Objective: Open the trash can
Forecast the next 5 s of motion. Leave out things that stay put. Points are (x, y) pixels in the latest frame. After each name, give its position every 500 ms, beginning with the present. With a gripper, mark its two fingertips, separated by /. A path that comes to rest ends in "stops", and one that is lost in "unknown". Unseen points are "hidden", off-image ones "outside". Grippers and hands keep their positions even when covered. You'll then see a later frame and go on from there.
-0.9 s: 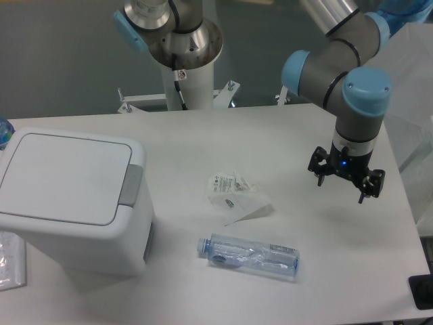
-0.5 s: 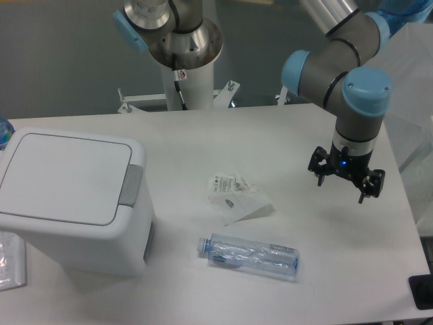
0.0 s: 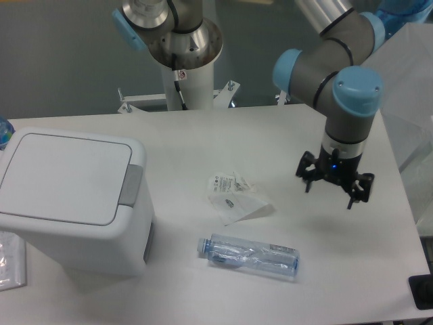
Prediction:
white trash can lid: (65, 178) (65, 178) (65, 178) (65, 178) (65, 178) (65, 178) (65, 178) (65, 178) (37, 161) (13, 151) (11, 152)
gripper: (355, 201)/(317, 185) (316, 222)/(273, 219) (276, 234)/(232, 230) (247, 216)/(198, 210) (203, 194)/(153, 179) (178, 196)/(130, 181) (180, 202)/(133, 187) (182, 204)/(135, 189) (183, 205)/(136, 191) (183, 205)/(136, 191) (224, 200)/(177, 188)

